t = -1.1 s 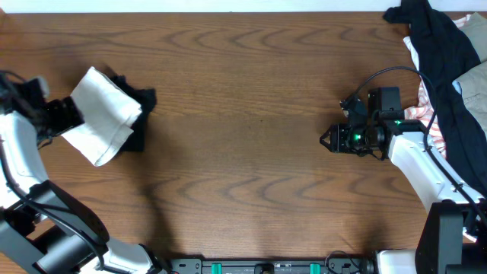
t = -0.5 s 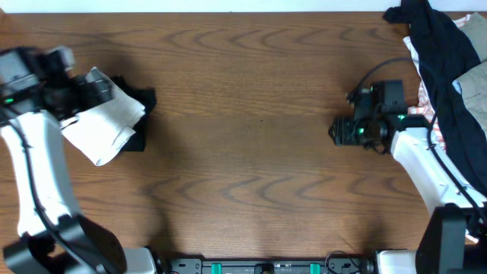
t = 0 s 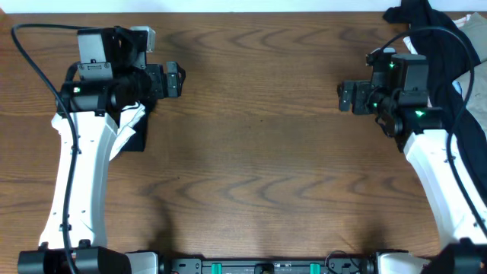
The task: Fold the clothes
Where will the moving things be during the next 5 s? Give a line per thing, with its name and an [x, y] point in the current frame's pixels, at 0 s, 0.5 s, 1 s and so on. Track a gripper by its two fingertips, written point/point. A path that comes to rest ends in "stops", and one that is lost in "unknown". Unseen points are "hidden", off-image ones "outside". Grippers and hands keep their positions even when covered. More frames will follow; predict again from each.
robot's left gripper: [149, 75]/[184, 76] [139, 107]/[180, 111] [140, 158]/[182, 166] [141, 161]/[183, 169] [141, 161]/[183, 169] [141, 162]/[183, 170] [141, 162]/[183, 170] [136, 164]/[179, 171] [140, 172]/[180, 178] [142, 151]/[182, 158] [141, 152]/[181, 158]
robot's right gripper: [340, 89]/[378, 88] [371, 119]/[419, 119] [371, 181]/[418, 182] [368, 191]/[414, 192] [375, 173]/[424, 173] [360, 150]/[406, 148] [358, 154]/[402, 150] stops

